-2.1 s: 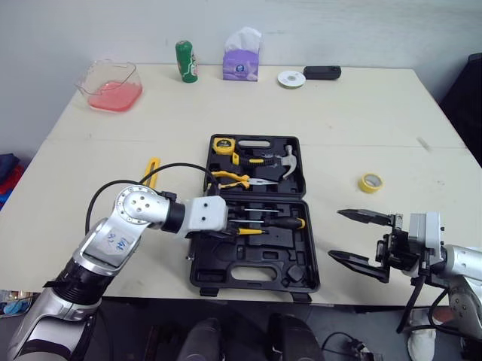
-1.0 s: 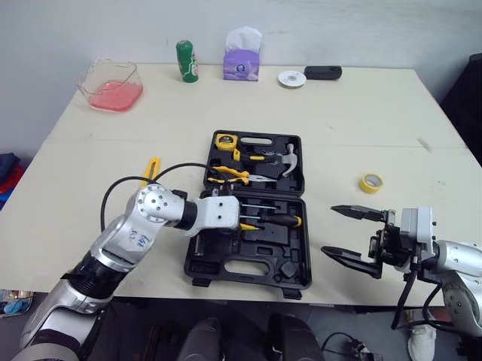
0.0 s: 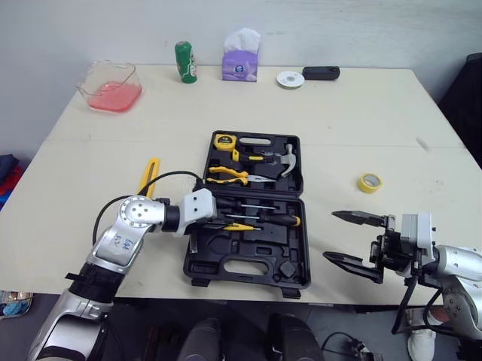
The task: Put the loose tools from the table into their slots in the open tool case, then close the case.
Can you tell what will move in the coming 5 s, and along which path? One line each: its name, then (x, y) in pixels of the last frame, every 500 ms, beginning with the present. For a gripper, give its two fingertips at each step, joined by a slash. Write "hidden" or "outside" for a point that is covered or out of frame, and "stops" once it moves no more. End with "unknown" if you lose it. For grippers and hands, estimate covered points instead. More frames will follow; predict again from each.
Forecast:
yellow utility knife: (142, 183) (142, 183) (142, 183) (142, 183) (142, 183) (142, 183) (142, 183) (148, 170) (158, 147) (209, 204) (249, 250)
left gripper: (234, 220)/(233, 223) (137, 216)/(151, 223) (39, 213)/(70, 223) (6, 217)/(36, 226) (48, 197)/(84, 203) (114, 181)/(143, 184) (135, 180)/(159, 184) (143, 168)/(161, 174) (153, 145)/(165, 155) (203, 199)/(208, 213) (242, 242)/(242, 259)
right gripper: (331, 213)/(322, 253) (390, 200)/(372, 237) (448, 187)/(421, 220) (451, 177)/(422, 208) (388, 162)/(366, 197) (334, 159)/(322, 202) (321, 167)/(312, 210) (322, 173)/(313, 216) (326, 178)/(316, 220) (332, 198)/(325, 242) (336, 215)/(332, 260)

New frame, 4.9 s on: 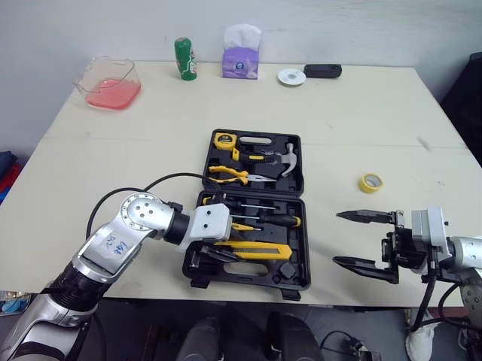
yellow utility knife: (249, 250) (246, 247) (242, 246) (243, 250) (243, 252) (243, 252) (240, 253) stops
left gripper: (242, 243)/(242, 259) (241, 240)/(242, 256) (239, 239)/(240, 255) (245, 206)/(246, 212) (252, 234)/(251, 239) (257, 247)/(254, 251) (252, 240)/(250, 245) (173, 222)/(184, 232) (48, 199)/(81, 220) (93, 187)/(120, 212) (184, 162)/(203, 202)
right gripper: (336, 214)/(332, 259) (337, 218)/(334, 263) (340, 213)/(335, 256) (341, 214)/(337, 257) (341, 219)/(336, 262) (339, 223)/(334, 266) (353, 216)/(343, 256) (408, 199)/(392, 230) (480, 180)/(462, 200) (462, 171)/(426, 193) (391, 162)/(376, 191)

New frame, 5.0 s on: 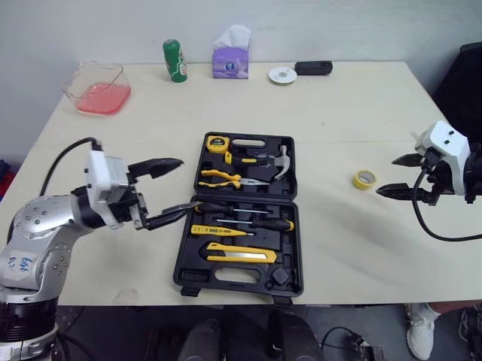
yellow tape roll: (368, 182) (368, 182) (367, 182) (361, 181) (334, 192) (303, 245) (285, 276) stops
left gripper: (184, 162)/(203, 202) (201, 175)/(215, 219) (216, 186)/(225, 233) (216, 191)/(222, 240) (209, 198)/(210, 250) (209, 220)/(208, 273) (208, 234)/(206, 287) (205, 234)/(204, 286) (202, 235)/(202, 285) (200, 231)/(202, 281) (195, 225)/(200, 273)
right gripper: (391, 162)/(376, 191) (378, 169)/(367, 196) (366, 175)/(359, 198) (358, 179)/(353, 194) (334, 192)/(331, 204) (306, 245)/(304, 259) (289, 276)/(292, 293) (290, 273)/(301, 295) (291, 271)/(311, 297) (285, 270)/(295, 286) (280, 269)/(282, 275)

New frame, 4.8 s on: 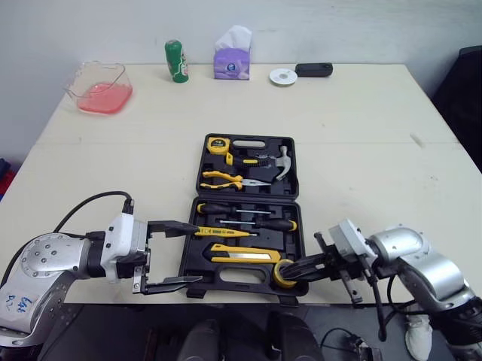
yellow tape roll: (286, 274) (286, 274) (286, 274) (286, 274) (286, 274) (289, 270) (292, 265) stops
left gripper: (200, 229)/(203, 278) (188, 220)/(195, 266) (176, 211)/(186, 253) (170, 203)/(180, 234) (174, 196)/(177, 204) (183, 195)/(184, 198) (194, 195)/(195, 199) (172, 168)/(186, 177) (165, 153)/(183, 163) (194, 165)/(197, 169) (199, 169)/(202, 173)
right gripper: (280, 271)/(282, 277) (280, 267)/(282, 273) (281, 263)/(282, 269) (287, 247)/(288, 253) (303, 214)/(302, 218) (301, 202)/(301, 206) (295, 195)/(296, 200) (312, 183)/(303, 195) (316, 174)/(303, 187) (291, 171)/(288, 175) (290, 172)/(287, 177)

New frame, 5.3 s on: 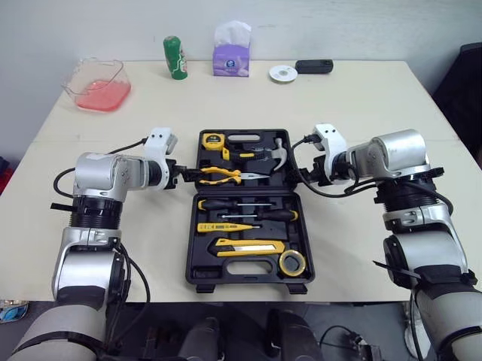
black plastic tool case: (248, 211) (251, 208) (245, 165) (239, 179) (237, 206) (242, 211) (241, 210) (239, 209) (242, 208) (243, 208) (248, 208)
yellow voltage tester pen: (228, 228) (229, 226) (225, 201) (219, 197) hidden hidden hidden hidden hidden hidden hidden
yellow utility knife: (247, 248) (249, 246) (242, 220) (236, 216) hidden hidden hidden hidden hidden hidden hidden
yellow tape roll: (292, 264) (296, 259) (285, 234) (275, 232) hidden hidden hidden hidden hidden hidden hidden
left gripper: (202, 171)/(205, 175) (204, 172)/(208, 176) (194, 142)/(200, 143) (187, 150)/(193, 154) (152, 179)/(168, 193) (159, 186)/(164, 191) (171, 201)/(172, 205) (180, 221)/(181, 225) (168, 192)/(170, 195) (175, 174)/(176, 178) (196, 174)/(197, 177)
right gripper: (290, 173)/(286, 178) (290, 162)/(287, 168) (296, 140)/(289, 143) (298, 157)/(292, 160) (315, 182)/(302, 206) (313, 210)/(310, 219) (300, 201)/(299, 204) (285, 181)/(285, 185) (303, 211)/(303, 215) (304, 239)/(304, 243) (305, 239)/(304, 243)

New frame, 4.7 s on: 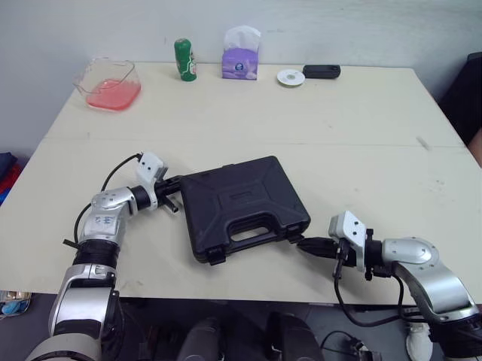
black plastic tool case: (244, 208) (250, 208) (256, 207) (258, 207) (258, 207) (255, 210) (252, 211) (249, 212) (253, 210) stops
left gripper: (185, 178)/(186, 181) (203, 171)/(204, 175) (220, 164)/(221, 169) (274, 173)/(274, 177) (311, 187)/(312, 191) (314, 199)/(314, 203) (310, 199)/(310, 203) (305, 201)/(305, 205) (272, 202)/(271, 207) (257, 224)/(256, 229) (251, 237)/(249, 241)
right gripper: (297, 242)/(297, 246) (310, 237)/(309, 241) (322, 232)/(321, 235) (323, 229)/(322, 233) (315, 225)/(313, 228) (310, 219)/(310, 222) (310, 212)/(310, 215) (305, 209)/(304, 212) (306, 245)/(305, 249) (282, 268)/(281, 273) (256, 272)/(255, 276)

